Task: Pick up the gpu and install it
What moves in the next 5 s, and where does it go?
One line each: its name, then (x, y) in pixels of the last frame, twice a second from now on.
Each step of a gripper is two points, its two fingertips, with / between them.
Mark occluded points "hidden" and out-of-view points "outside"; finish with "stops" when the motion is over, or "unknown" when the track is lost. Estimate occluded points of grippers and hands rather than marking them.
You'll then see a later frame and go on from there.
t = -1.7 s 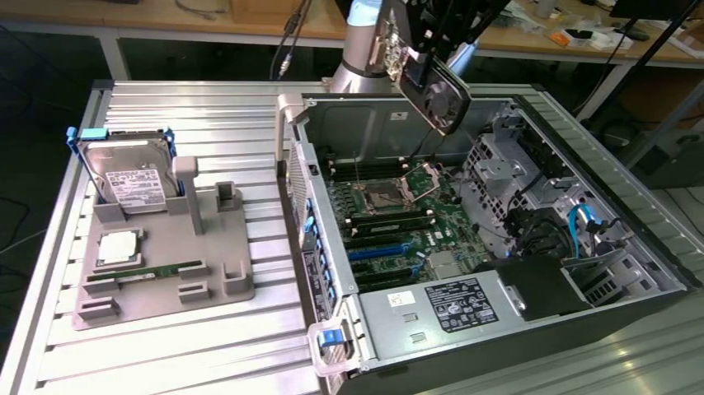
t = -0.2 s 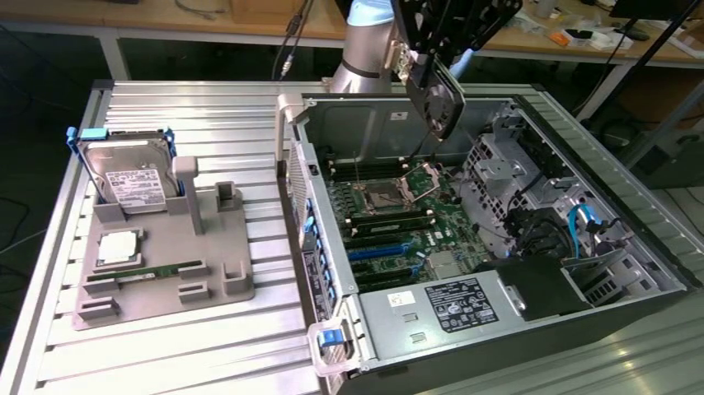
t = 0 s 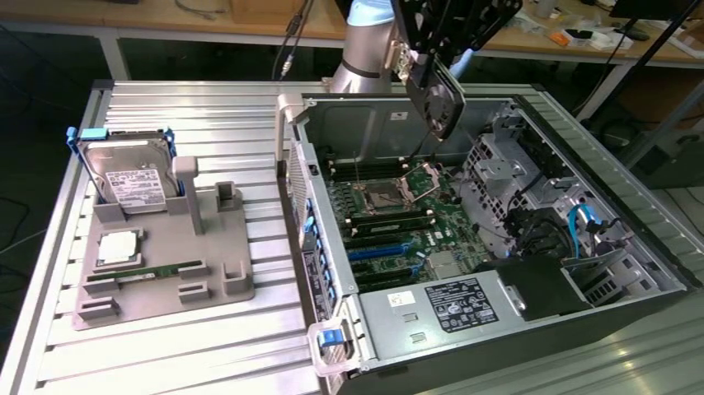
graphics card with black fan: (424, 80) (435, 80) (443, 81) (448, 81) (448, 80) (448, 80) (447, 79) stops
gripper: (434, 75)/(420, 76) (447, 76)/(433, 77) (459, 76)/(446, 77) (459, 76)/(446, 77) (460, 76)/(448, 77) (459, 74)/(448, 77) stops

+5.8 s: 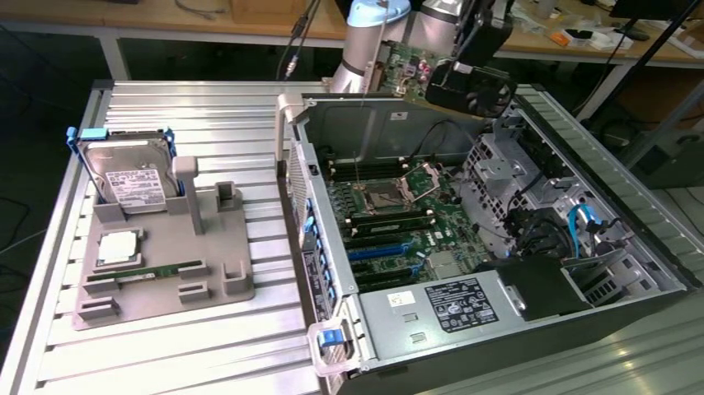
graphics card with black fan: (441, 79) (440, 80) (439, 81) (439, 82) (437, 86) (433, 97) (429, 109) (425, 118) (422, 127) (418, 138) (416, 146)
gripper: (453, 72)/(453, 81) (452, 72)/(454, 81) (451, 72)/(456, 81) (451, 72)/(457, 82) (451, 72)/(458, 82) (448, 81)/(454, 90) (442, 96)/(448, 106) (438, 105)/(444, 114) (434, 116)/(439, 125) (430, 126)/(435, 135) (428, 134)/(433, 144)

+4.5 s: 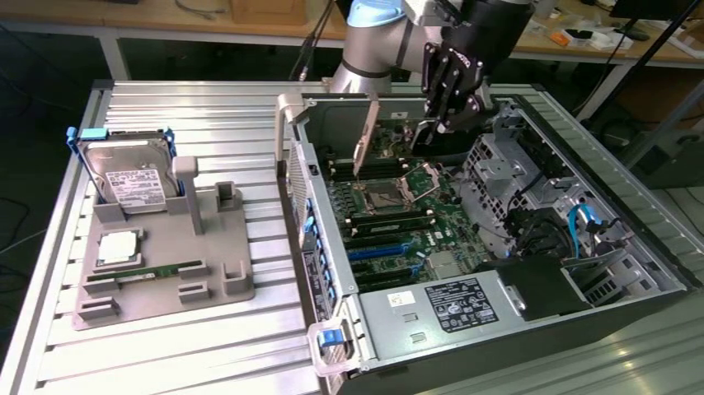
graphics card with black fan: (418, 138) (416, 146) (414, 154) (413, 161) (411, 169) (409, 177) (408, 185) (407, 192) (406, 200) (404, 208) (400, 214)
gripper: (430, 126)/(435, 135) (428, 134)/(433, 144) (426, 142)/(432, 151) (425, 152)/(430, 161) (424, 157)/(429, 167) (423, 166)/(428, 176) (423, 175)/(428, 185) (422, 183)/(427, 193) (421, 192)/(425, 202) (419, 199)/(424, 209) (412, 206)/(416, 216)

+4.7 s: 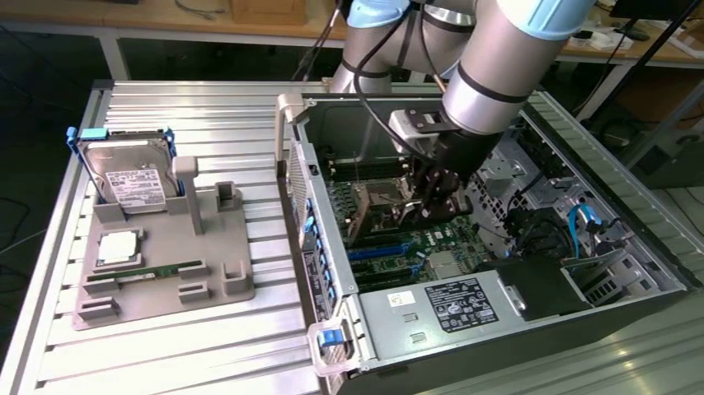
graphics card with black fan: (403, 211) (399, 217) (390, 222) (382, 224) (381, 224) stops
gripper: (418, 204)/(422, 214) (408, 208)/(413, 219) (401, 214)/(406, 225) (393, 217)/(397, 228) stops

